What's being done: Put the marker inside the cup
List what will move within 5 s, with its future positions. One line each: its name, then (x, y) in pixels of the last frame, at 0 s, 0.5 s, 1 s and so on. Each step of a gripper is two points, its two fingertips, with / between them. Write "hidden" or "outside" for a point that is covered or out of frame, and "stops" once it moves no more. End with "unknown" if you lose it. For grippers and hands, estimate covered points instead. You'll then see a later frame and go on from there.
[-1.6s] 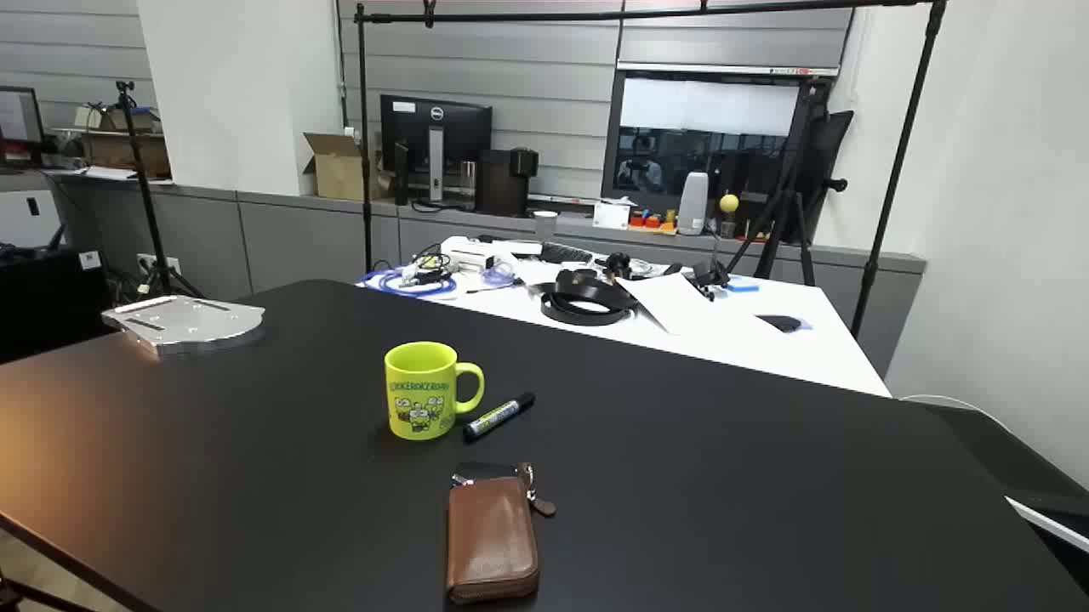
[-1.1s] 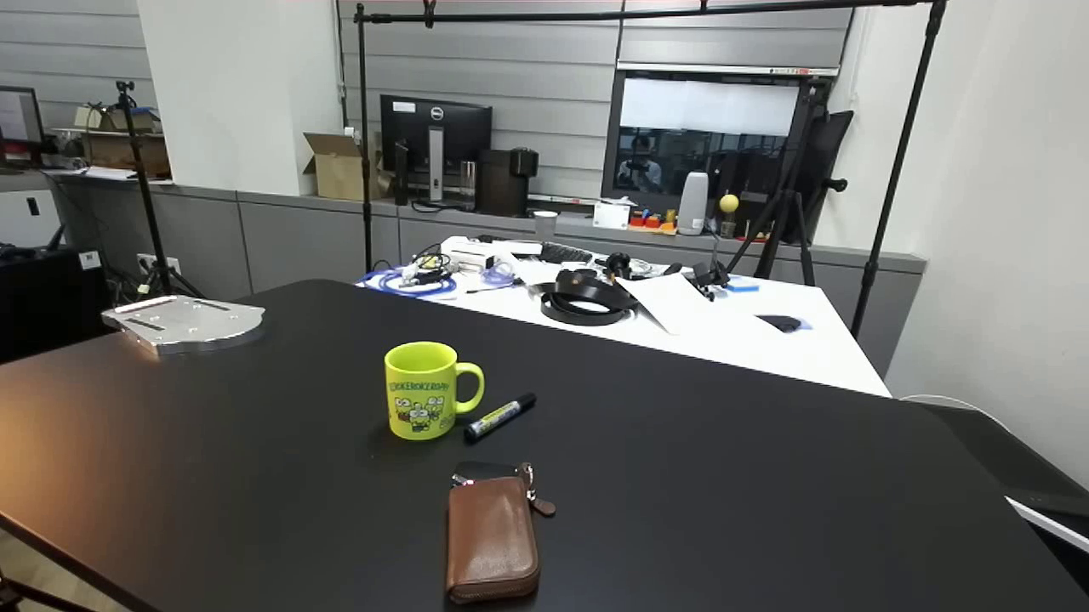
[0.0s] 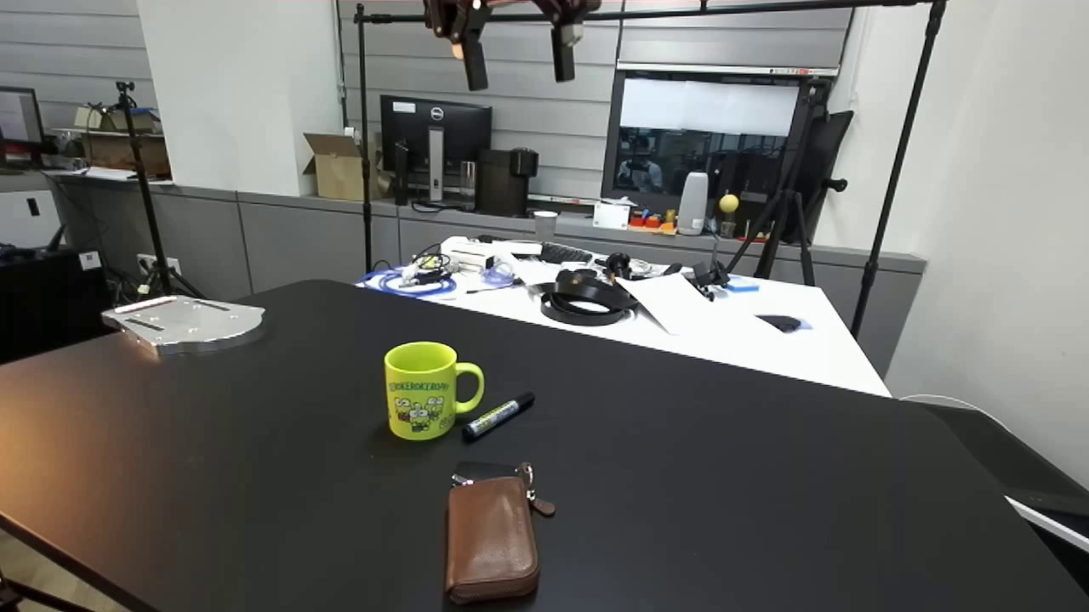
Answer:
gripper: (564, 79)/(484, 88) (565, 107)/(487, 112) (583, 253)/(516, 237) (554, 335)/(498, 308) (554, 346)/(497, 320) (539, 387)/(484, 361) (538, 409)/(487, 379) (542, 423)/(494, 390) (542, 436)/(495, 403) (531, 433)/(502, 414) (519, 429)/(508, 422)

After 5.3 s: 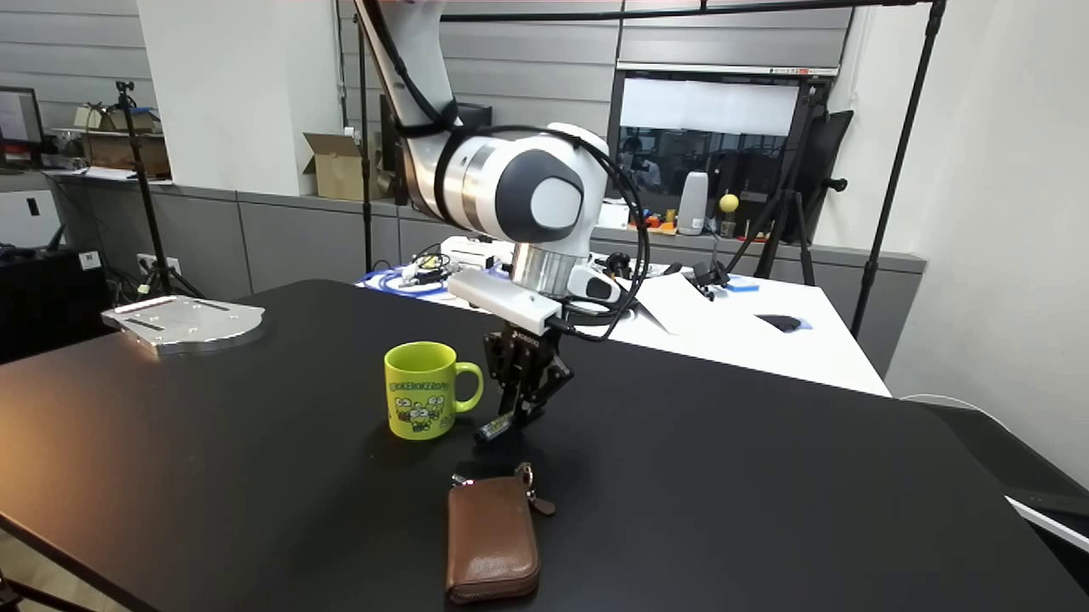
black marker: (507, 420) (482, 352) (422, 308) (370, 304) (364, 318) (401, 331) (393, 326) (391, 331) (387, 358) (295, 433) (255, 472)
gripper: (518, 424)/(507, 417) (492, 358)/(481, 353) (428, 310)/(416, 305) (382, 310)/(371, 303) (377, 325)/(367, 317) (410, 339)/(402, 330) (401, 335)/(394, 327) (397, 339)/(390, 332) (409, 351)/(391, 336) (425, 350)/(388, 322) (461, 345)/(409, 328)

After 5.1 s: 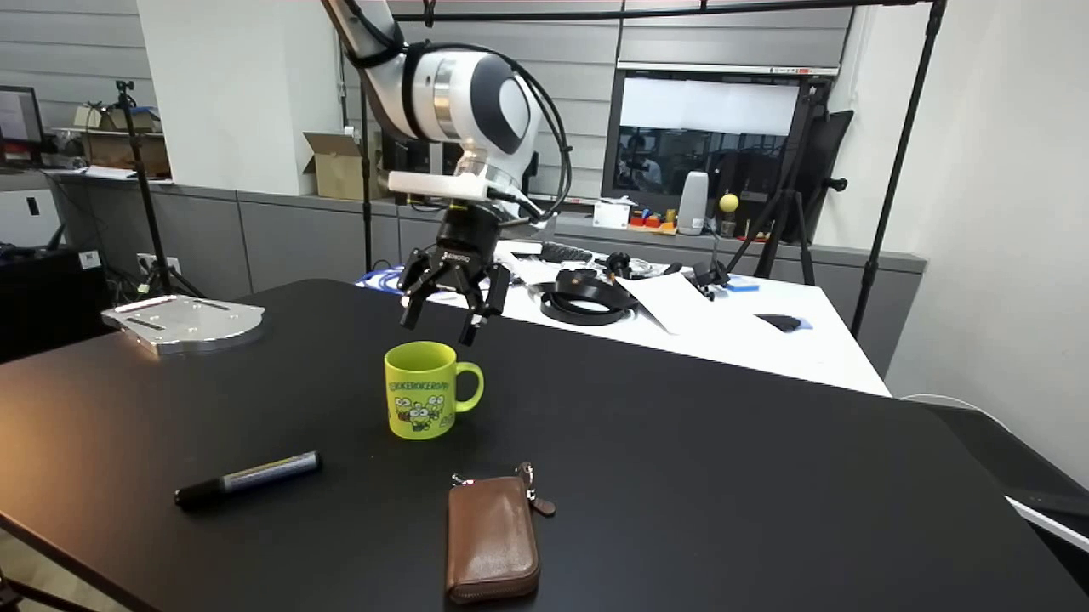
black marker: (248, 479) (248, 479) (248, 479) (248, 479) (248, 479) (248, 480) (248, 482) (248, 486) (248, 484) (247, 472) (255, 410)
green cartoon mug: (430, 391) (424, 396) (413, 404) stops
gripper: (462, 346)/(410, 331) (404, 378)/(351, 359) (393, 373)/(335, 356) (384, 328)/(323, 316) (299, 357)/(238, 336) (337, 379)/(285, 357) (327, 442)/(284, 413) (297, 477)/(260, 447) (284, 480)/(264, 457) (285, 471)/(280, 463) (278, 414)/(272, 406)

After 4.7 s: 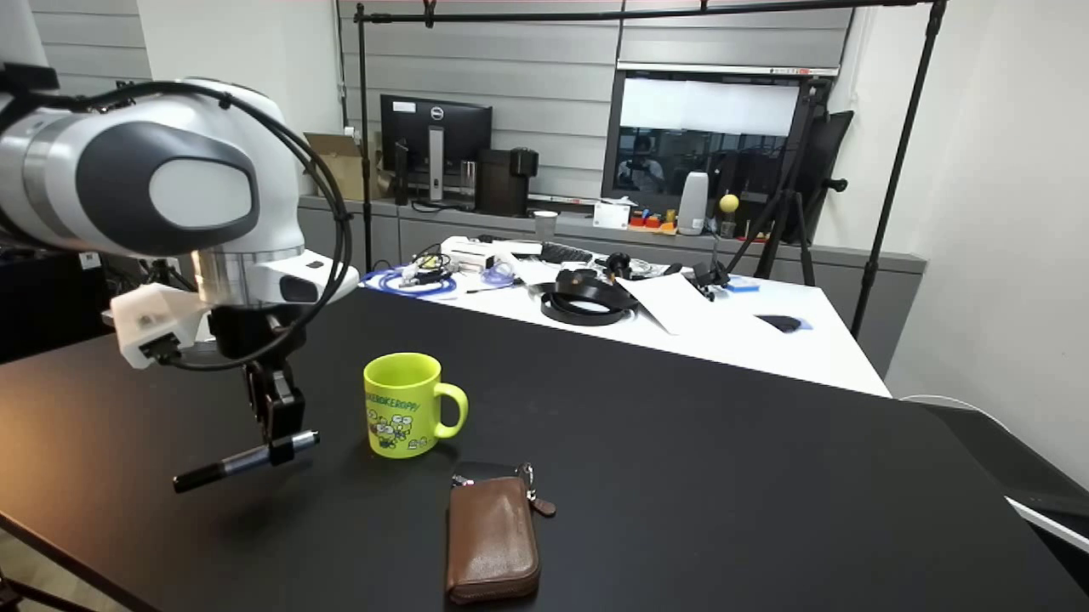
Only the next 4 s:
black marker: (245, 462) (264, 365) (304, 351) (346, 344) (382, 346) (391, 344) (388, 337) (385, 346) (393, 368)
gripper: (282, 455)/(277, 447) (299, 369)/(291, 362) (354, 328)/(346, 322) (379, 348)/(366, 345) (413, 356)/(396, 354) (412, 361)/(396, 360) (412, 353)/(396, 351) (405, 364)/(390, 361) (415, 372)/(388, 365)

